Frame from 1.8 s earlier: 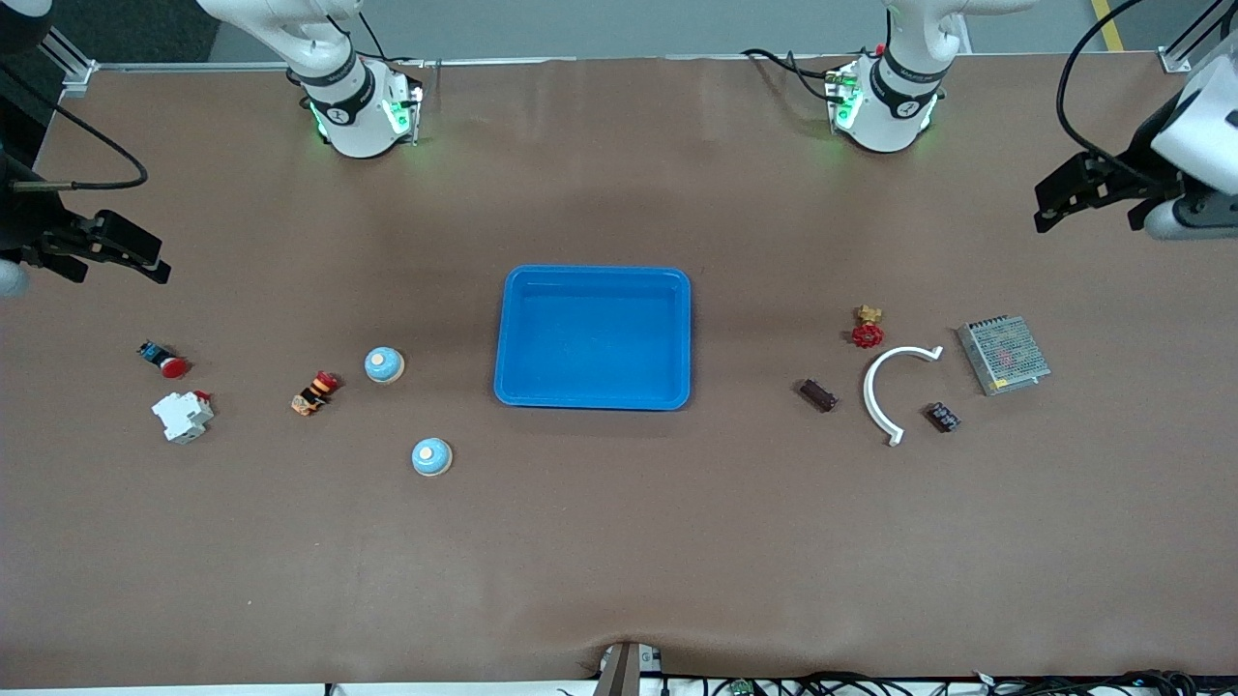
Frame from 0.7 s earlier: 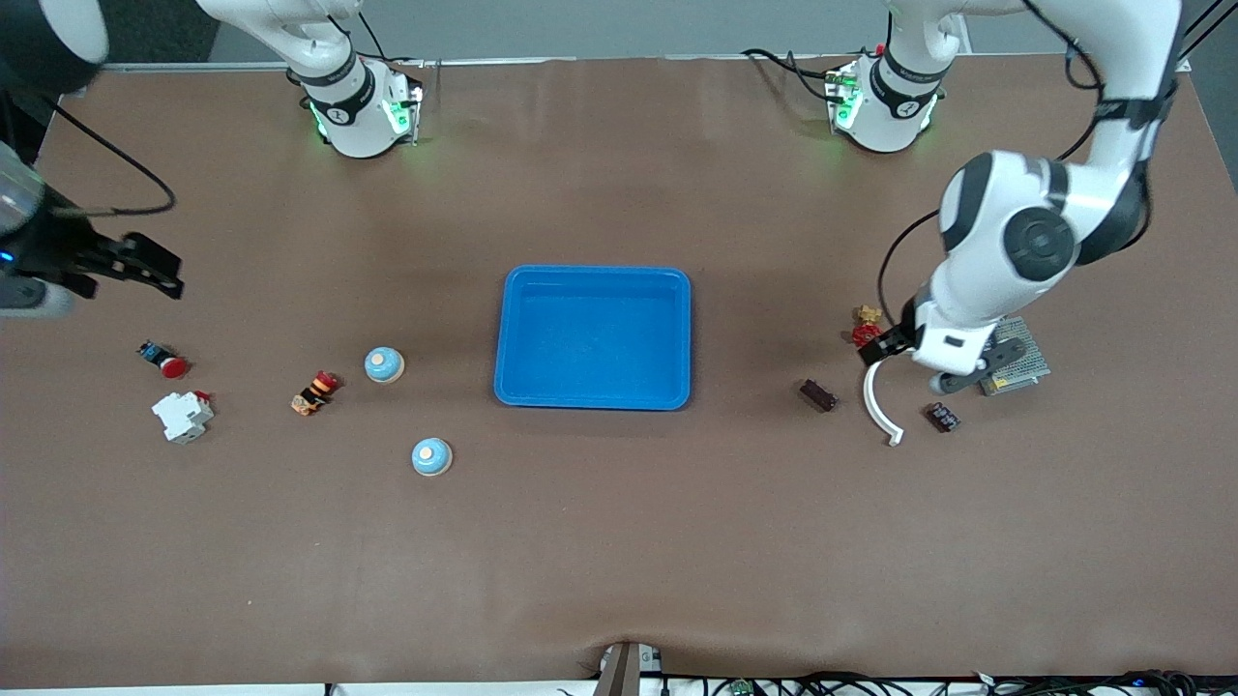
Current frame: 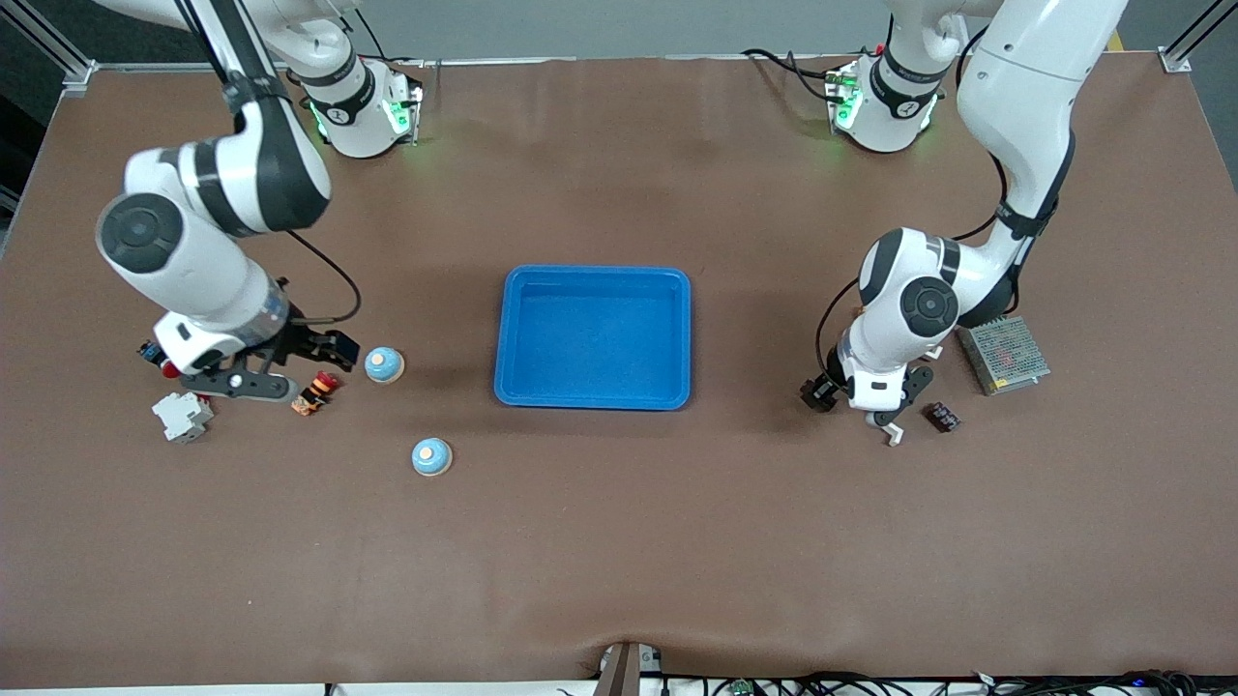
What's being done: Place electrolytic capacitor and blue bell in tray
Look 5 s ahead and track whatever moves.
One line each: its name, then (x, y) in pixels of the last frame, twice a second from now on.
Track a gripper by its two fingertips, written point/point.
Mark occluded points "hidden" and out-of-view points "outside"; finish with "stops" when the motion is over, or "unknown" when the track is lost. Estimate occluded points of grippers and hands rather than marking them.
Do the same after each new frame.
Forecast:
light blue bell: (431, 456) (431, 456) (431, 456) (431, 456) (431, 455) (431, 451) (442, 436) (488, 378) (538, 326) (547, 315) (553, 309)
dark brown electrolytic capacitor: (818, 394) hidden hidden hidden hidden hidden hidden hidden (652, 300) stops
robot's left gripper: (809, 399)/(833, 376) (805, 405)/(815, 393) (771, 380)/(783, 369) (676, 325)/(688, 313) (646, 300)/(656, 287) (643, 303)/(651, 289) (637, 327)/(658, 291) (727, 389)/(755, 344) (860, 428)/(891, 386) (927, 447)/(958, 412) (937, 450)/(966, 418)
robot's right gripper: (288, 361)/(349, 367) (331, 402)/(386, 410) (386, 432)/(435, 441) (411, 450)/(459, 458) (405, 456)/(454, 465) (416, 459)/(449, 465) (419, 437)/(453, 445) (463, 375)/(498, 385) (524, 323)/(555, 335) (530, 313)/(560, 323) (539, 305)/(568, 315)

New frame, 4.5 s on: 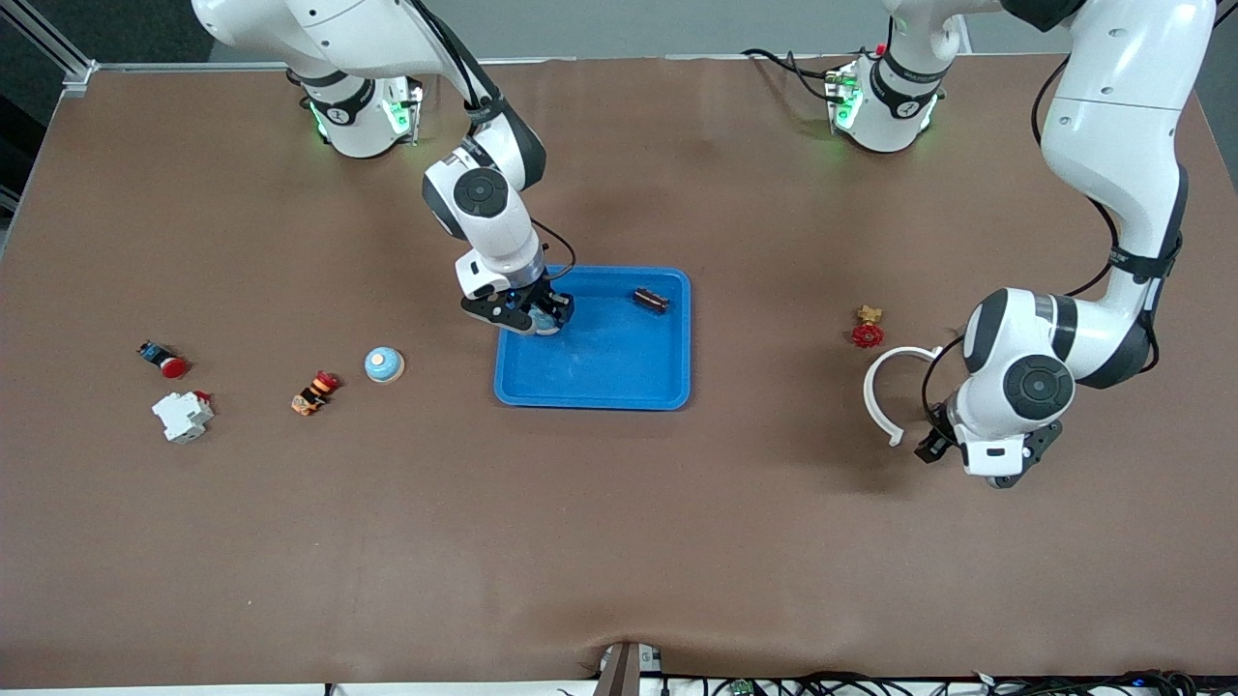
robot's left gripper: (927, 447)/(958, 412) (936, 450)/(966, 418) (938, 437)/(958, 416) (945, 437)/(959, 423) (875, 435)/(889, 421) (751, 395)/(765, 381) (658, 363)/(672, 350) (640, 362)/(652, 350) (638, 396)/(667, 368) (704, 435)/(749, 401) (820, 423)/(882, 396)
robot's right gripper: (530, 313)/(560, 323) (539, 305)/(568, 315) (537, 304)/(566, 313) (531, 301)/(569, 313) (523, 294)/(568, 310) (456, 316)/(507, 328) (396, 336)/(446, 341) (347, 350)/(397, 352) (337, 364)/(385, 366) (348, 370)/(395, 371) (349, 369)/(396, 371)

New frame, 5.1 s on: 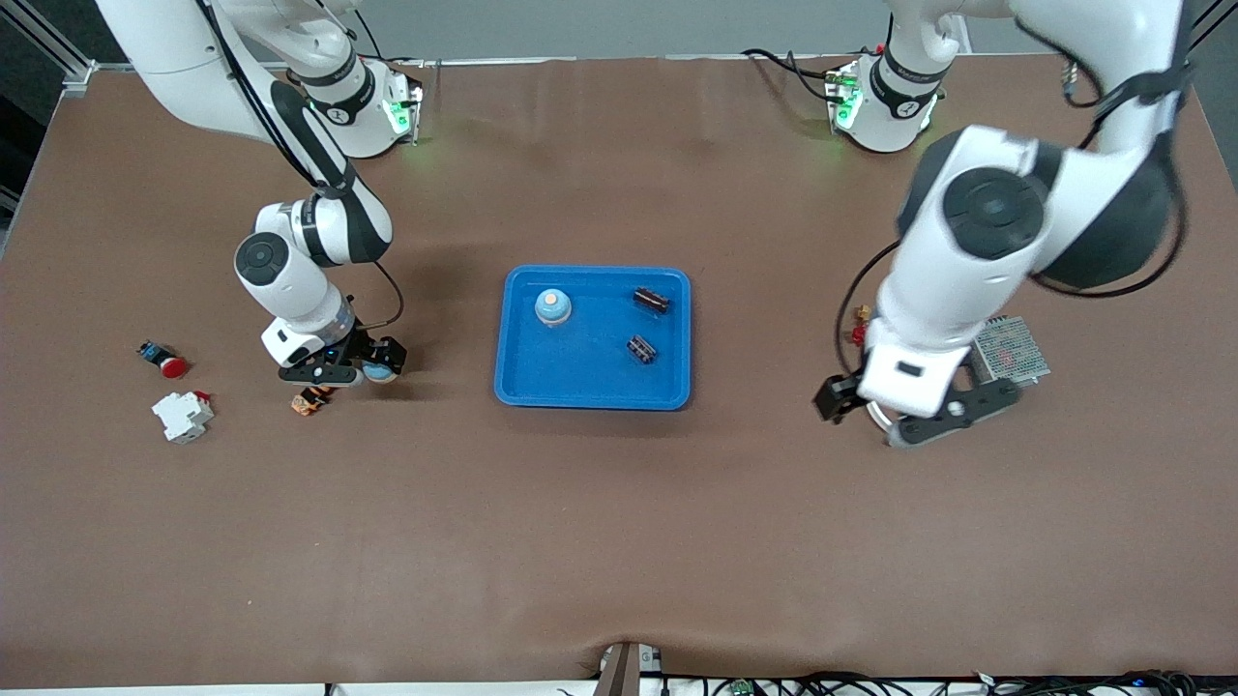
light blue bell: (381, 365) (394, 362) (407, 359) (457, 346) (506, 334) (533, 350) (545, 358) stops
robot's left gripper: (841, 416)/(905, 390) (941, 341)/(1019, 320) (982, 292)/(1068, 278) (1011, 252)/(1100, 244) (1031, 232)/(1120, 222) (1022, 224)/(1107, 216) (1026, 226)/(1111, 217) (1025, 227)/(1110, 219) (1024, 227)/(1109, 219) (1017, 239)/(1100, 232) (1013, 248)/(1096, 241)
robot's right gripper: (349, 369)/(396, 370) (363, 368)/(399, 368) (396, 359)/(429, 363) (440, 342)/(473, 350) (492, 328)/(524, 340) (523, 344)/(555, 357) (534, 352)/(565, 366) (528, 351)/(569, 370) (507, 349)/(554, 369) (424, 393)/(476, 408) (320, 424)/(372, 435)

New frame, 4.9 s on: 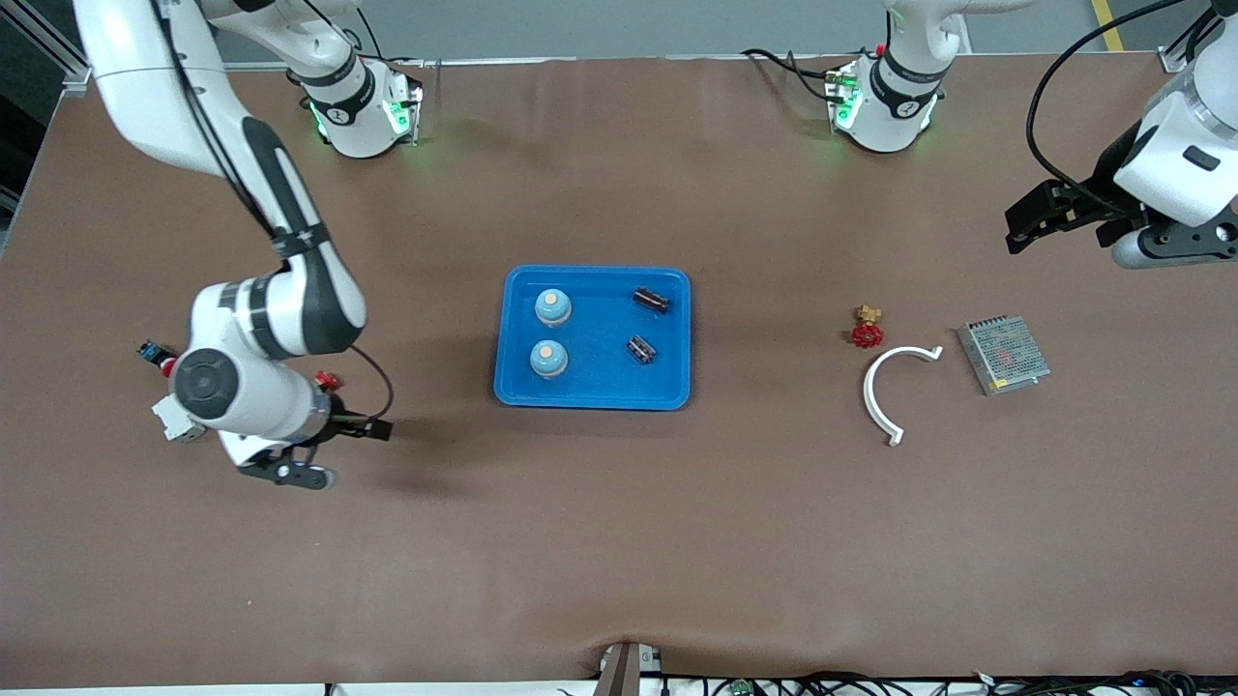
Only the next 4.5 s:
robot's right gripper: (332, 422)/(384, 433) (261, 425)/(317, 435) (151, 356)/(220, 364) (93, 302)/(169, 311) (78, 292)/(156, 301) (92, 269)/(168, 278) (118, 268)/(193, 275) stops

